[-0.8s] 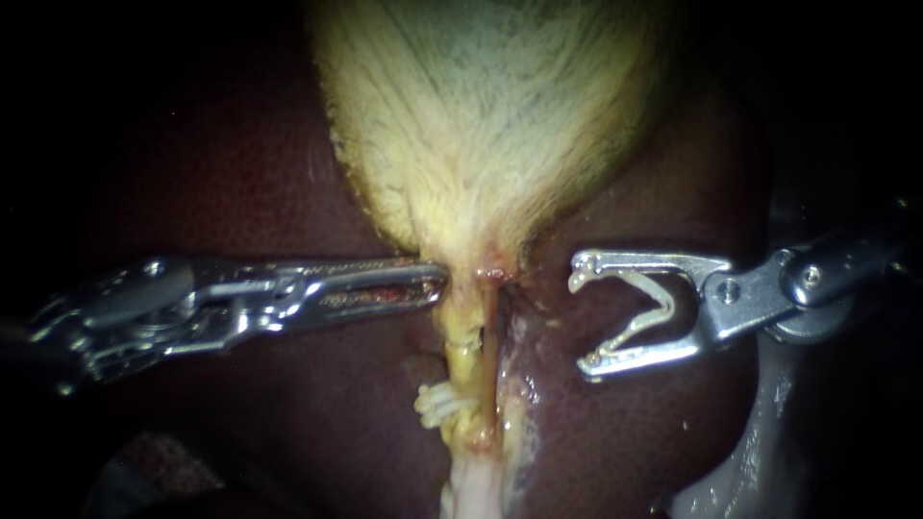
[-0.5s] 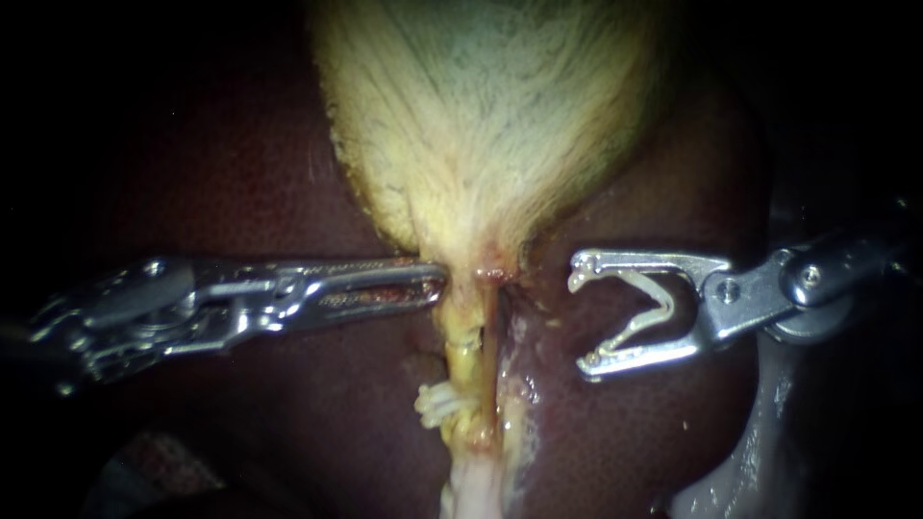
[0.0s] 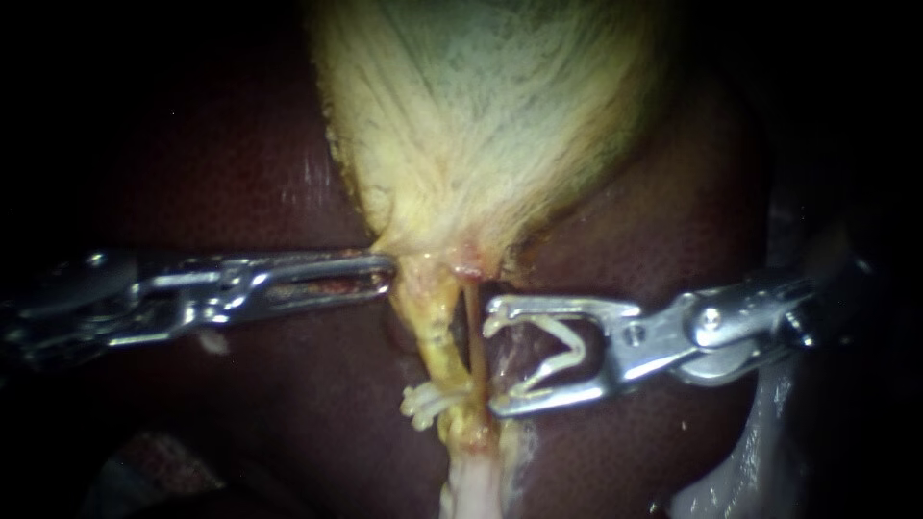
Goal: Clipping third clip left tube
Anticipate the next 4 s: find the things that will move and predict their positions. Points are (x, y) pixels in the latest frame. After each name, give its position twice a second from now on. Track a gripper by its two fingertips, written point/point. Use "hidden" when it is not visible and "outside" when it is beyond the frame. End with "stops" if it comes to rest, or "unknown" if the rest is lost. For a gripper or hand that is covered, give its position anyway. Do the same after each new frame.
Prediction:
white surgical clip: (537, 355) (497, 356) (462, 360) (437, 380) (424, 395) (417, 370) (411, 355) stops
yellowish tube (cystic duct): (441, 352) (427, 354) (416, 356) (412, 362) (415, 365) (421, 360) stops
left gripper: (394, 262)/(391, 285) (376, 273)/(373, 297) (368, 283)/(364, 307) (374, 288)/(370, 313) (378, 289)/(375, 315) (382, 289)/(379, 315) stops
right gripper: (489, 307)/(493, 408) (456, 311)/(454, 406) (429, 316)/(418, 407) (404, 340)/(396, 428) (383, 361)/(383, 443) (379, 340)/(372, 408) (374, 334)/(364, 379) (369, 343)/(364, 364) (368, 343)/(365, 356)

